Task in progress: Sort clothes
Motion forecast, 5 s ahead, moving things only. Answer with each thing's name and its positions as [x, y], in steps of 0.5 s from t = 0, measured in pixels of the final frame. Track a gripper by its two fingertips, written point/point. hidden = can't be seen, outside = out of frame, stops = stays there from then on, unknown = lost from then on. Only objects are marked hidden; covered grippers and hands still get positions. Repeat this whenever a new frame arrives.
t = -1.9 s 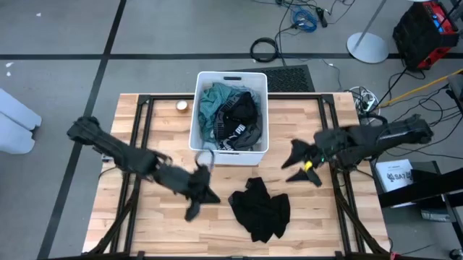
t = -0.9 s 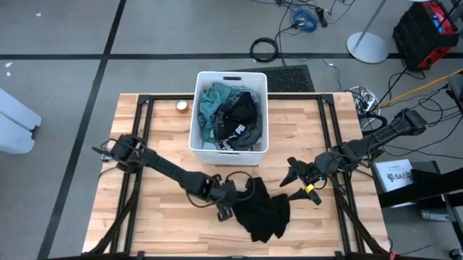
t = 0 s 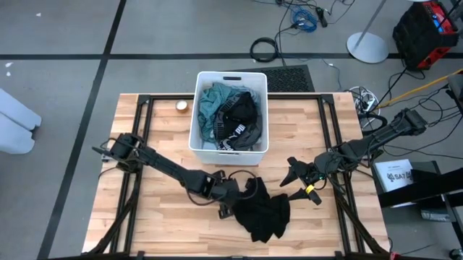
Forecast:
black garment: [261, 210] [261, 210] [261, 210] [263, 209] [260, 209] [256, 208] [256, 192] [255, 187] [256, 187] [256, 187] [255, 192]
robot's left gripper: [231, 190]/[233, 202] [230, 189]/[232, 202] [232, 194]/[233, 203] [240, 199]/[240, 200] [235, 178]/[234, 179] [251, 198]/[250, 199] [252, 181]/[252, 182] [253, 177]/[253, 177] stops
robot's right gripper: [286, 200]/[280, 187] [286, 200]/[280, 187] [286, 200]/[280, 187] [286, 200]/[279, 188] [297, 209]/[284, 195] [297, 214]/[284, 201] [293, 213]/[281, 199] [277, 221]/[269, 207] [264, 211]/[260, 197] [262, 205]/[260, 195] [260, 202]/[260, 202]

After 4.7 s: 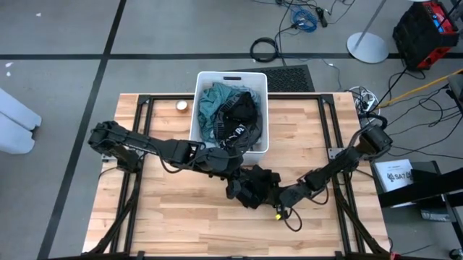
black garment: [255, 186] [255, 197] [255, 207] [256, 210] [256, 210] [255, 210] [254, 209] [259, 201] [265, 186] [264, 147] [248, 111]
robot's left gripper: [251, 175]/[251, 175] [251, 175]/[251, 176] [253, 183]/[253, 184] [254, 197]/[254, 198] [257, 196]/[257, 196] [258, 197]/[258, 198] [258, 197]/[258, 198] [238, 197]/[238, 203] [208, 183]/[210, 189] [207, 189]/[209, 195] [214, 192]/[215, 199]
robot's right gripper: [261, 202]/[260, 198] [264, 214]/[264, 214] [260, 194]/[260, 194] [261, 190]/[261, 189] [260, 195]/[260, 185] [254, 194]/[253, 182] [253, 188]/[253, 187] [261, 183]/[261, 183] [275, 177]/[275, 177] [282, 133]/[282, 133] [246, 80]/[246, 80]

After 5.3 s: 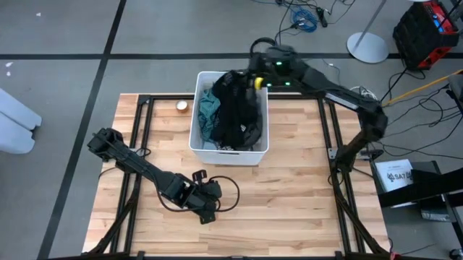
black garment: [234, 108] [234, 121] stops
robot's left gripper: [215, 193]/[217, 200] [216, 193]/[217, 199] [217, 190]/[218, 196] [222, 192]/[223, 198] [237, 198]/[237, 205] [246, 192]/[246, 200] [238, 178]/[238, 186] [209, 151]/[209, 159] [185, 145]/[185, 152] [183, 149]/[183, 155] [177, 146]/[177, 152]
robot's right gripper: [230, 80]/[230, 80] [229, 108]/[229, 108] [232, 98]/[233, 92] [246, 96]/[247, 86] [282, 121]/[279, 110] [289, 139]/[287, 128] [295, 156]/[290, 147] [304, 155]/[300, 145] [299, 155]/[295, 147] [293, 156]/[290, 148] [291, 157]/[289, 148]

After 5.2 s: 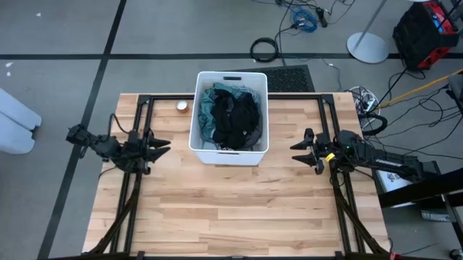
robot's left gripper: [173, 144]/[173, 150] [178, 154]/[177, 160] [177, 170]/[174, 176] [181, 161]/[179, 167] [183, 157]/[181, 163] [184, 151]/[183, 157] stops
robot's right gripper: [291, 157]/[289, 148] [291, 157]/[289, 149] [292, 158]/[289, 149] [291, 155]/[289, 146] [291, 159]/[289, 150] [290, 160]/[288, 151] [287, 146]/[288, 138] stops

